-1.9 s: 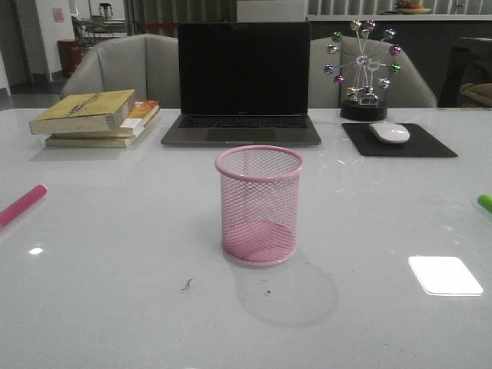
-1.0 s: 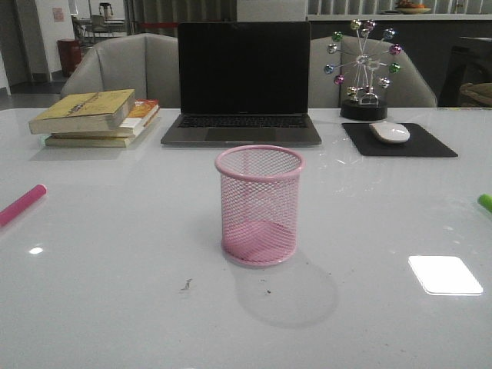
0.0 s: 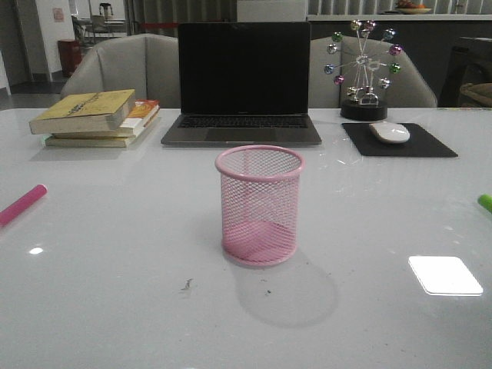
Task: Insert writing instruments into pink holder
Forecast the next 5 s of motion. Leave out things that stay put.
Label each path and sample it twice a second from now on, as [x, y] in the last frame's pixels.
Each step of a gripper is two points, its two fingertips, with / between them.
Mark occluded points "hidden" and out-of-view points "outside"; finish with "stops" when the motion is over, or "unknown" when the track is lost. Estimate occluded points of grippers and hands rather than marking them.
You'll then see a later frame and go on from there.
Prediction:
green marker pen: [487, 204] [487, 204] [487, 204] [487, 204] [487, 204] [483, 186] [476, 157] [368, 51] [296, 110] [254, 157] [255, 183]
robot's right gripper: outside outside outside outside [481, 204]/outside [483, 210]/outside [472, 162]/outside outside [251, 45]/[275, 42] [232, 118]/[267, 111] [302, 54]/[344, 48]

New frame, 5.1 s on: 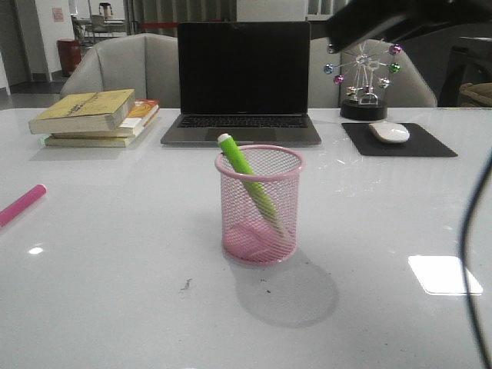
pink marker pen: [17, 208] [17, 208] [17, 208] [17, 208] [17, 208] [17, 208] [17, 208] [23, 169] [30, 126] [120, 71] [231, 69]
robot's left gripper: outside outside outside outside outside/[28, 202] outside/[38, 200] [0, 201]/[29, 203] [7, 201]/[22, 202] [30, 111]/[46, 110] [128, 24]/[146, 25] [259, 8]/[281, 8]
robot's right gripper: [348, 38]/[392, 31] outside outside stops

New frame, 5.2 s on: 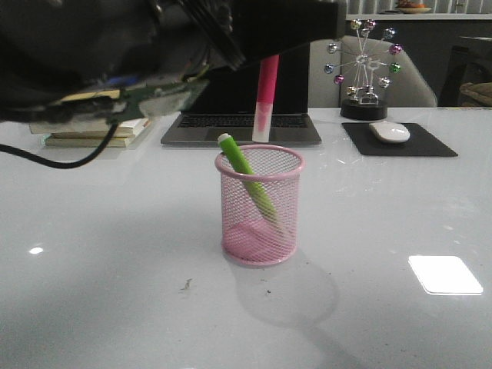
pink marker pen: [267, 85] [268, 129] [269, 174] [270, 191] stops
robot's left gripper: [281, 31]/[302, 31] [291, 96]/[311, 99] [285, 82]/[323, 91] [142, 18]/[170, 27] outside outside outside outside outside outside outside

